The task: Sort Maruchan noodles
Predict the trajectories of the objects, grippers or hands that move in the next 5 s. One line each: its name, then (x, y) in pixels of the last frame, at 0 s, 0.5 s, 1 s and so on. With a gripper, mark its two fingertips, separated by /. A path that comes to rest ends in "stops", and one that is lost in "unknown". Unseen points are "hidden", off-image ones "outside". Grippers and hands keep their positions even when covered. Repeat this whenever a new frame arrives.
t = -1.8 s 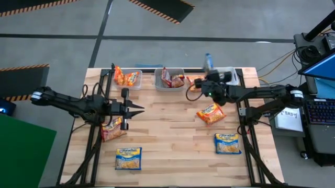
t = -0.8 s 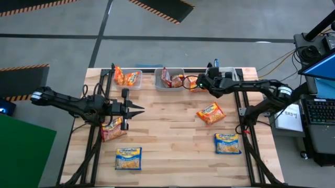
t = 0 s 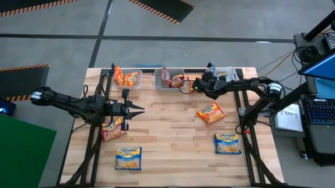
orange noodle packet: (198, 83) (198, 83) (197, 83) (197, 83) (197, 83) (196, 83) (186, 100) (169, 111) (161, 113) stops
robot's left gripper: (145, 109)/(145, 111) (145, 109)/(145, 111) (145, 109)/(145, 111) (145, 110)/(145, 111) (145, 110)/(145, 112) (145, 110)/(145, 112) (145, 110)/(145, 112) (148, 112)/(148, 114) (150, 114)/(150, 116) (154, 118)/(154, 120) (154, 116)/(156, 119)
robot's right gripper: (207, 77)/(210, 77) (205, 74)/(208, 73) (195, 87)/(198, 86) (191, 91)/(195, 89) (190, 89)/(193, 87) (191, 88)/(192, 87) (183, 101)/(183, 101) (162, 114)/(162, 114) (160, 116)/(161, 113) (167, 115)/(168, 109) (178, 113)/(178, 107)

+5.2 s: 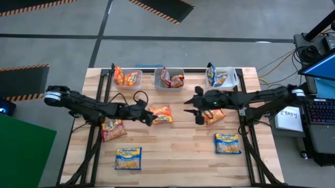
orange noodle packet: (161, 115) (160, 115) (160, 115) (160, 116) (161, 115) (162, 114) (158, 110) (153, 103) (142, 89) (126, 75) (124, 77)
robot's left gripper: (153, 113)/(157, 116) (150, 115)/(156, 117) (147, 117)/(153, 120) (147, 118)/(153, 120) (147, 117)/(153, 118) (151, 117)/(157, 118) (154, 116)/(154, 116) (152, 103)/(152, 103) (140, 82)/(140, 82) (120, 68)/(120, 68) (122, 68)/(122, 68)
robot's right gripper: (184, 110)/(184, 104) (193, 108)/(193, 102) (193, 108)/(193, 102) (193, 107)/(193, 101) (192, 107)/(192, 101) (192, 107)/(192, 101) (190, 106)/(190, 100) stops

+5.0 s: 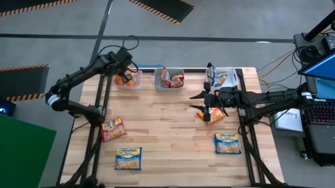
orange noodle packet: (211, 114) (211, 114) (211, 114) (211, 114) (211, 114) (211, 114) (211, 114) (211, 114) (211, 114) (210, 114) (187, 121)
robot's left gripper: (122, 68)/(122, 68) (123, 71)/(123, 71) (126, 73)/(126, 73) (124, 74)/(124, 74) (121, 69)/(124, 73) (128, 67)/(132, 69) (128, 74)/(131, 76) (142, 82)/(144, 84) (147, 109)/(147, 112) stops
robot's right gripper: (190, 105)/(190, 99) (190, 105)/(190, 99) (190, 105)/(190, 99) (190, 104)/(190, 98) (190, 104)/(190, 98) (190, 104)/(190, 98) (190, 104)/(190, 98) (188, 107)/(189, 102) (209, 118)/(211, 116) (215, 120)/(215, 120) (175, 122)/(175, 122)

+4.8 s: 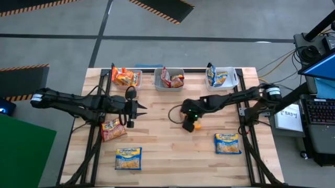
orange noodle packet: (192, 120) (181, 123) (181, 123) (176, 123) (174, 123) (174, 123) (174, 123) (175, 122) (175, 122) (174, 123) (171, 124)
robot's left gripper: (147, 109)/(146, 112) (149, 112)/(149, 115) (154, 114)/(154, 118) (160, 121)/(160, 124) (157, 117)/(159, 124) (161, 120)/(162, 127) (163, 123)/(163, 124) (167, 120)/(167, 120) (171, 119)/(171, 119) stops
robot's right gripper: (184, 122)/(184, 122) (176, 120)/(176, 120) (189, 121)/(189, 121) (184, 122)/(184, 122) (183, 123)/(183, 123) (182, 122)/(182, 122) (180, 119)/(180, 119) (186, 119)/(186, 116) (182, 122)/(182, 114) (174, 123)/(172, 114) (171, 125)/(170, 122)

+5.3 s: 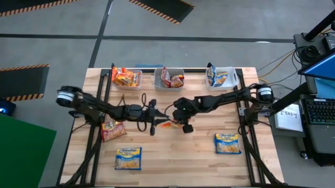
orange noodle packet: (171, 123) (168, 122) (168, 122) (156, 106) (143, 90) (133, 77) (134, 75) stops
robot's left gripper: (169, 117)/(169, 119) (163, 113)/(163, 122) (167, 118)/(168, 127) (167, 121)/(167, 122) (156, 105)/(156, 106) (128, 77)/(130, 78) (131, 76)/(132, 76) (130, 75)/(133, 76) (128, 74)/(133, 77) (141, 80)/(144, 85) (142, 81)/(146, 86)
robot's right gripper: (173, 123)/(173, 123) (169, 121)/(169, 120) (169, 121)/(169, 120) (169, 121)/(168, 118) (174, 106)/(174, 98) (179, 99)/(180, 91) stops

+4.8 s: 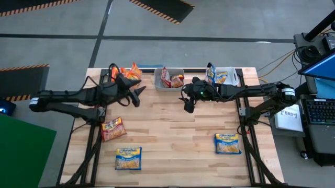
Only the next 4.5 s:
red noodle packet: (113, 129) (113, 129) (113, 129) (113, 129) (113, 129) (113, 129) (113, 129) (116, 130) (126, 129) (136, 128)
robot's left gripper: (141, 81)/(145, 86) (142, 81)/(146, 86) (142, 82)/(146, 87) (146, 94)/(149, 100) (134, 120)/(136, 125) (117, 122)/(119, 126) (113, 123)/(116, 126) (119, 127)/(121, 129) (141, 125)/(142, 127) (133, 129)/(133, 130)
robot's right gripper: (179, 98)/(181, 91) (179, 98)/(181, 91) (179, 98)/(181, 91) (174, 95)/(177, 89) (190, 121)/(192, 116) (198, 123)/(201, 119) (191, 122)/(194, 117) (188, 121)/(190, 116) (185, 114)/(187, 109) (180, 119)/(181, 112)

